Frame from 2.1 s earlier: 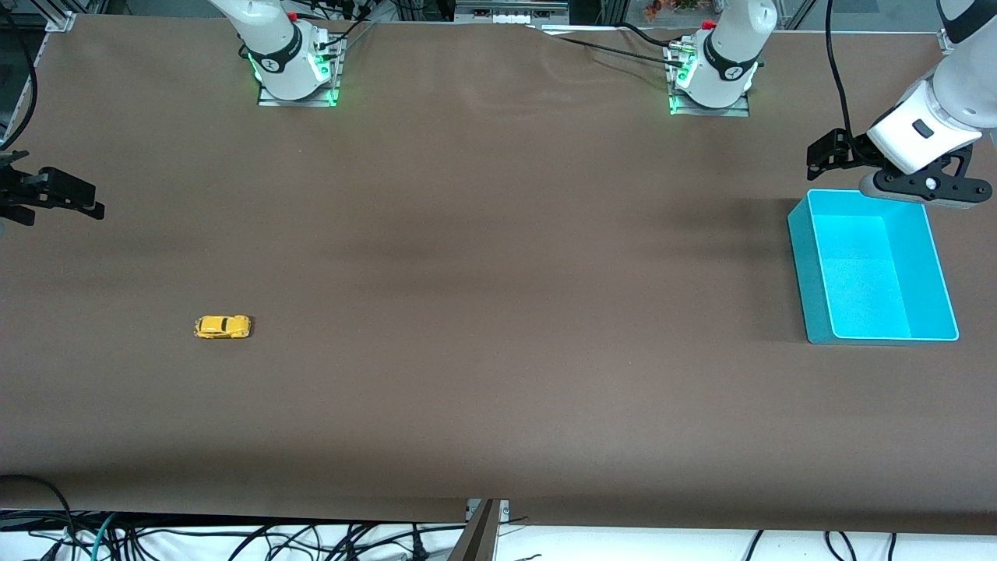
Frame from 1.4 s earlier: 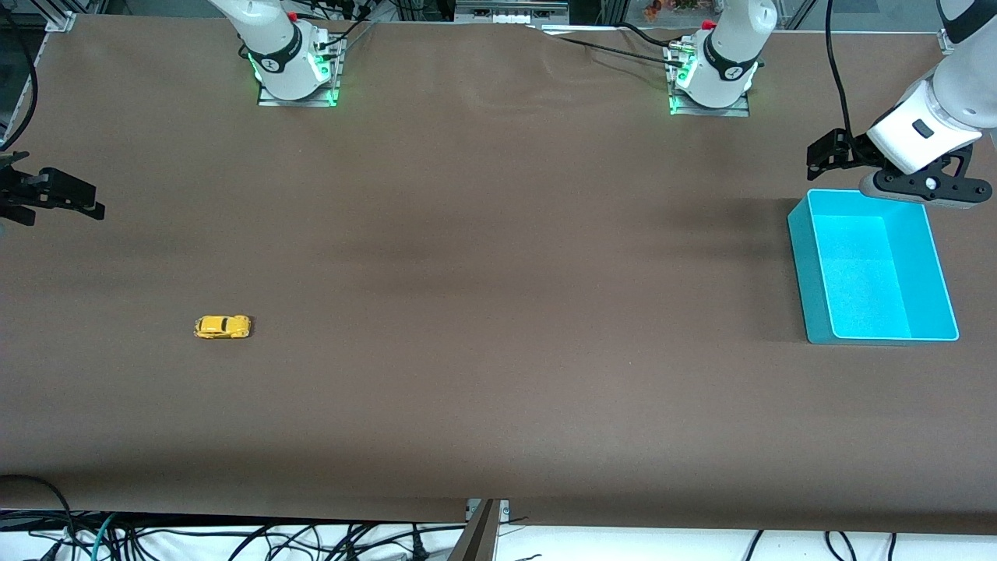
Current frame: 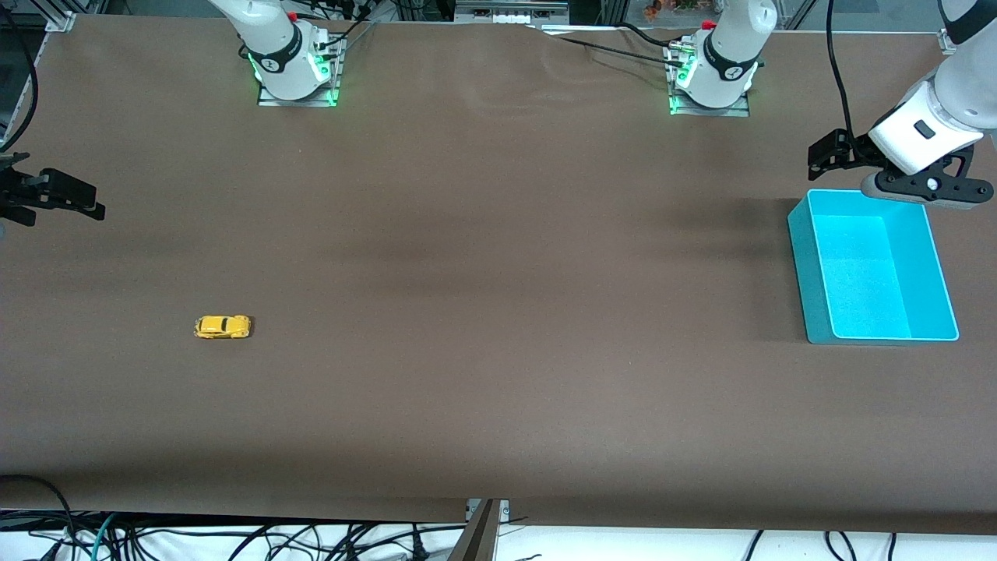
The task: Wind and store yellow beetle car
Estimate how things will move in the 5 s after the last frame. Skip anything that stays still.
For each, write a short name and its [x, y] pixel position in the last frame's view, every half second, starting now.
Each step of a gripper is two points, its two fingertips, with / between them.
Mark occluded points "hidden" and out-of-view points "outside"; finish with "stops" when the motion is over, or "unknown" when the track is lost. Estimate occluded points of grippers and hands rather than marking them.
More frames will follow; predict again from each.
robot's right gripper: [36, 219]/[99, 214] [68, 236]/[126, 231] [109, 280]/[160, 264] [152, 332]/[185, 295] [183, 356]/[199, 314] [200, 356]/[208, 315] [211, 350]/[216, 310] [215, 345]/[218, 318] stops

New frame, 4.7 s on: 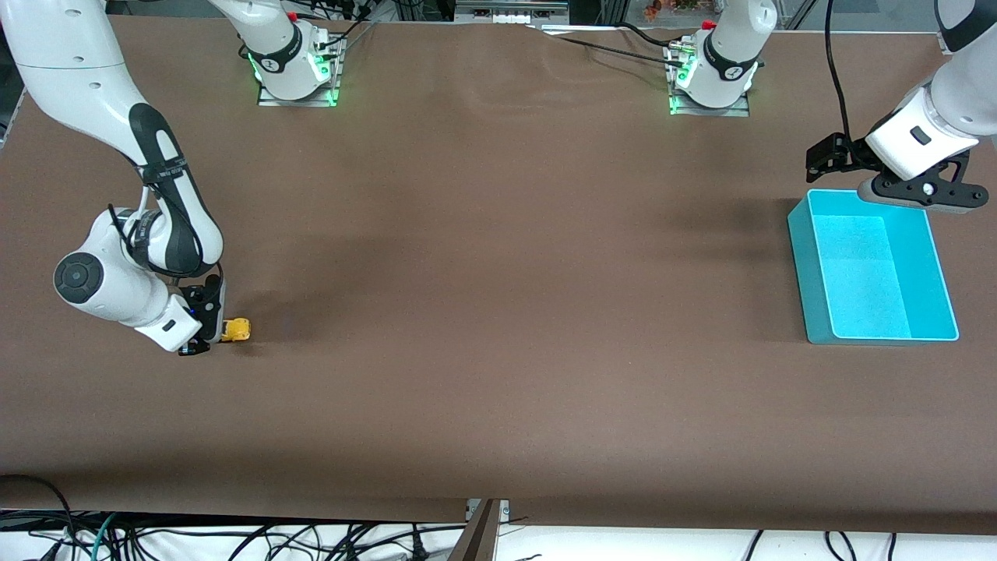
yellow beetle toy car: [223, 329] [219, 329] [211, 328] [197, 326] [186, 324] [180, 323] [185, 323] [234, 322] [350, 320] [432, 319] [457, 319]
robot's right gripper: [216, 341]/[218, 322] [215, 341]/[217, 322] [204, 339]/[207, 321] [189, 337]/[192, 318] [177, 334]/[181, 316] [170, 333]/[173, 314] [164, 332]/[168, 314] [159, 360]/[169, 317] [132, 370]/[147, 324] [130, 366]/[152, 318] [126, 356]/[154, 309]

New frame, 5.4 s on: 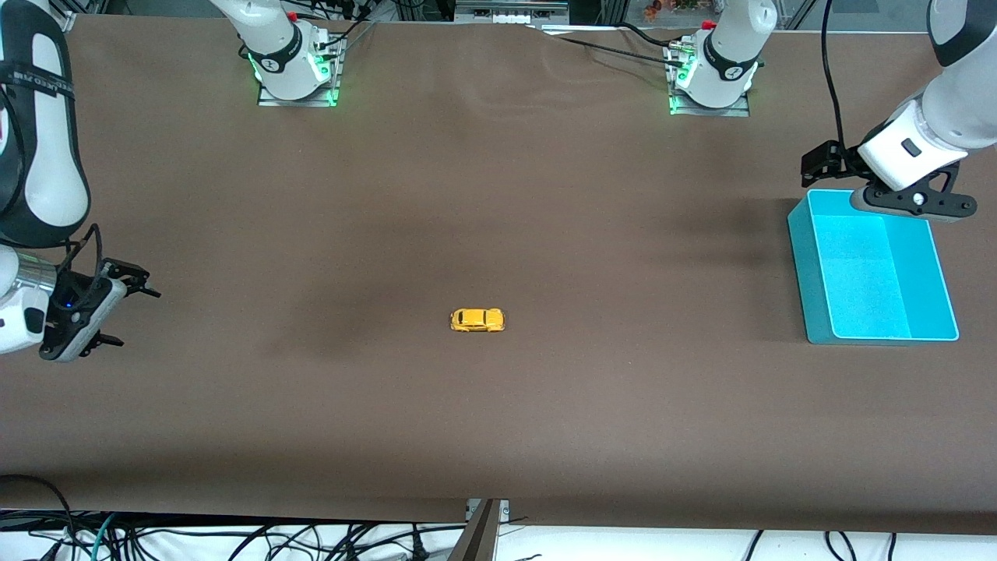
yellow beetle toy car: [477, 319] [477, 319] [477, 319] [477, 319] [477, 319] [477, 319] [477, 320] [477, 320] [477, 321] [524, 311] [571, 301]
robot's left gripper: [805, 181]/[864, 189] [725, 196]/[778, 212] [605, 216]/[649, 243] [510, 226]/[542, 260] [473, 267]/[489, 306] [470, 297]/[480, 336] [470, 293]/[479, 330] [473, 300]/[482, 337] [473, 309]/[478, 331] [477, 311]/[480, 330] [552, 291]/[560, 311]
robot's right gripper: [120, 340]/[154, 296] [92, 306]/[138, 271] [85, 282]/[138, 257] [52, 279]/[111, 256] [13, 269]/[82, 247] [18, 254]/[87, 240] [19, 243]/[89, 232] [23, 239]/[91, 231] [24, 226]/[92, 218] stops

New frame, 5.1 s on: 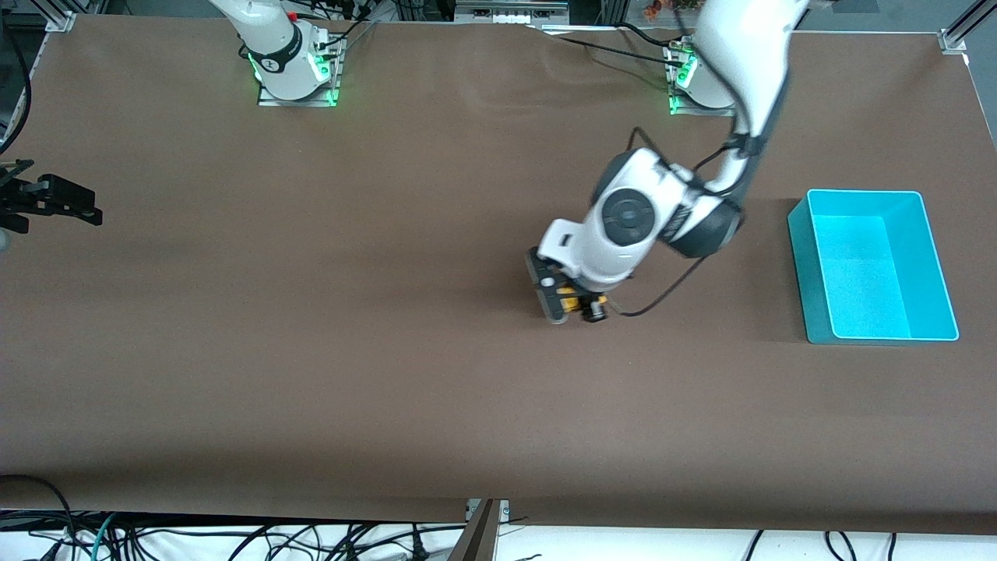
yellow beetle toy car: [578, 299] [689, 261] [779, 235] [816, 227] [829, 220] [842, 212] [841, 222] [841, 230] stops
robot's left gripper: [570, 287]/[578, 307] [701, 238]/[708, 260] [781, 225]/[784, 248] [832, 212]/[835, 233] [849, 200]/[851, 220] [846, 202]/[849, 221] [841, 214]/[844, 233] [839, 222]/[842, 241] [847, 218]/[855, 256] [862, 224]/[881, 264] [853, 217]/[891, 254]

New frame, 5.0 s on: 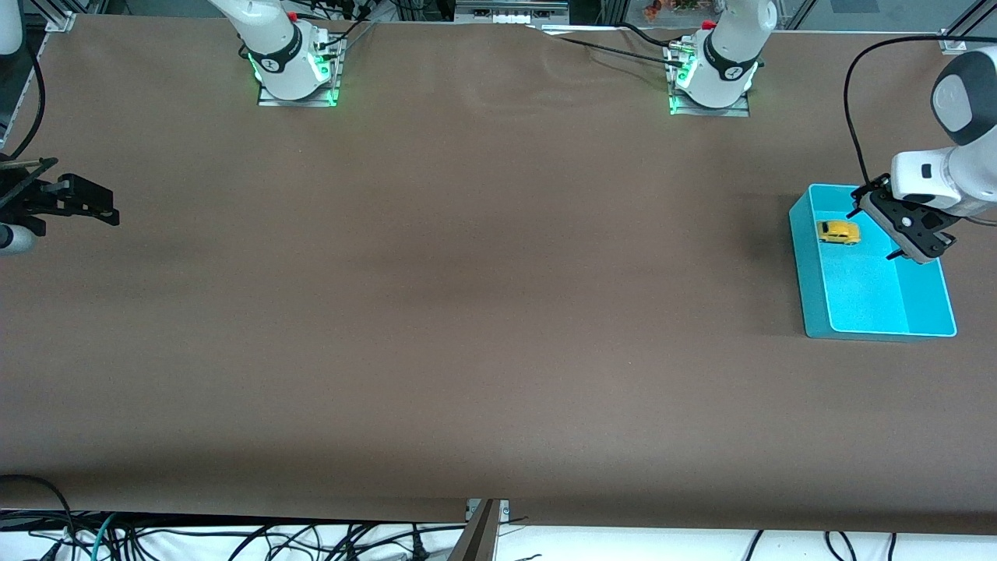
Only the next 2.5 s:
robot's left gripper: [853, 217]/[891, 254] [847, 202]/[901, 229] [826, 185]/[887, 197] [816, 179]/[875, 192] [814, 176]/[873, 189] [815, 169]/[875, 183]

